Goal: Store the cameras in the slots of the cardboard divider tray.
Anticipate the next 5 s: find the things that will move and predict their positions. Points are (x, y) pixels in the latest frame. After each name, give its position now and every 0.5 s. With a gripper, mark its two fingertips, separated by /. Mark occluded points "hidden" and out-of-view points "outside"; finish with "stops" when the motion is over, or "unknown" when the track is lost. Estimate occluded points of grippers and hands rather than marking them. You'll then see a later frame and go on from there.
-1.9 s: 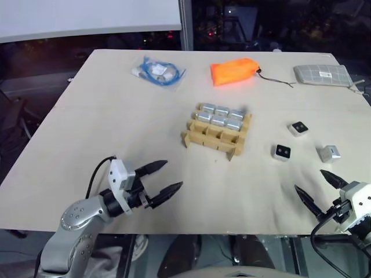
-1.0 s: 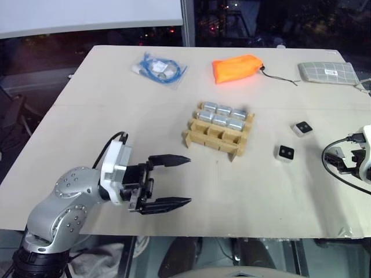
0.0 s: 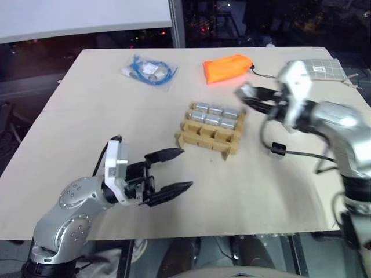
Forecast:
small silver cube camera: (246, 92) (195, 121) (198, 128) stops
small silver cube camera: (278, 151) hidden hidden (284, 154) (282, 152) (282, 152) (282, 152) (282, 152) (281, 149) (239, 143) (224, 143)
left gripper: (185, 151)/(193, 182) (133, 143)/(152, 162) (131, 141)/(152, 161) (157, 133)/(175, 157) (170, 133)/(186, 159) (173, 134)/(189, 160) (175, 134)/(190, 161) (176, 134)/(190, 160) (178, 134)/(193, 154) (206, 135)/(213, 140) (218, 137)/(222, 140)
right gripper: (242, 100)/(252, 89) (194, 126)/(201, 116) (204, 127)/(212, 114) (238, 105)/(254, 86) (280, 125)/(296, 113) (290, 130)/(305, 121) (285, 134)/(302, 128) (275, 146)/(293, 138) (270, 153)/(287, 144) (233, 152)/(244, 134) (219, 153)/(228, 132)

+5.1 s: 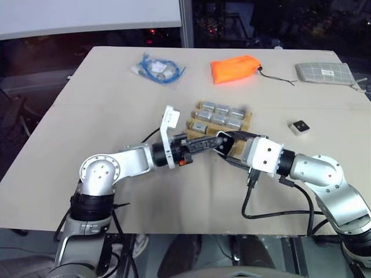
small silver cube camera: (223, 143) (223, 140) (214, 129) (213, 129) (212, 129) (213, 131) (213, 131) (213, 131) (213, 131) hidden hidden
small silver cube camera: (300, 128) (300, 128) (300, 128) (299, 128) (299, 127) (299, 127) (299, 127) (299, 127) (287, 129) (237, 131) (222, 134)
left gripper: (219, 138)/(223, 140) (221, 136)/(225, 137) (212, 124)/(217, 129) (212, 123)/(218, 132) (213, 121)/(219, 134) (219, 105)/(218, 126) (217, 133)/(223, 157) (198, 141)/(209, 165) (198, 136)/(209, 159) (213, 120)/(224, 131) (222, 124)/(227, 128)
right gripper: (218, 153)/(227, 132) (219, 156)/(233, 123) (235, 155)/(254, 126) (244, 158)/(266, 131) (254, 162)/(277, 136) (260, 159)/(285, 137) (281, 121)/(303, 115) (285, 127)/(304, 118) (278, 132)/(291, 120) (234, 142)/(241, 119) (216, 143)/(224, 119)

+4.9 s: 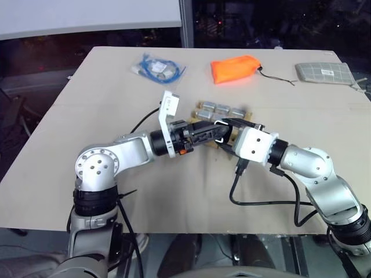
small silver cube camera: (223, 132) (222, 143) (222, 155) (221, 157) (219, 157) (218, 156) (216, 156) (218, 156) (219, 155) stops
left gripper: (223, 125)/(229, 129) (216, 122)/(221, 124) (208, 118)/(213, 120) (185, 124)/(194, 128) (177, 129)/(187, 134) (174, 135)/(185, 143) (184, 145)/(195, 155) (196, 146)/(208, 159) (210, 145)/(223, 159) (205, 145)/(216, 159) (211, 142)/(222, 156)
right gripper: (216, 142)/(223, 119) (217, 146)/(228, 119) (217, 149)/(234, 119) (216, 169)/(234, 149) (212, 174)/(230, 159) (206, 173)/(227, 158) (222, 177)/(241, 160) (239, 181)/(256, 160) (251, 183)/(270, 159) (233, 187)/(249, 160) (227, 190)/(243, 164)

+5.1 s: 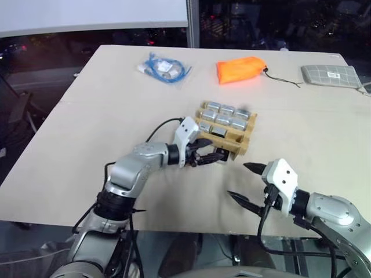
small silver cube camera: (221, 155) (221, 155) (221, 154) (211, 150) (210, 142) (211, 122) (227, 124) (230, 129) (231, 134) (234, 136) (238, 137)
left gripper: (213, 142)/(224, 156) (215, 147)/(226, 161) (220, 146)/(231, 158) (209, 148)/(219, 159) (207, 140)/(216, 149) (209, 120)/(217, 130) (224, 120)/(229, 132) (227, 124)/(230, 136) (231, 116)/(233, 137) (199, 117)/(208, 135) (153, 140)/(170, 153)
right gripper: (227, 191)/(243, 164) (229, 191)/(245, 166) (231, 193)/(248, 167) (233, 192)/(251, 167) (233, 189)/(250, 163) (235, 185)/(254, 160) (243, 184)/(267, 160) (252, 176)/(280, 152) (253, 177)/(282, 152) (266, 176)/(292, 154) (283, 174)/(307, 155)

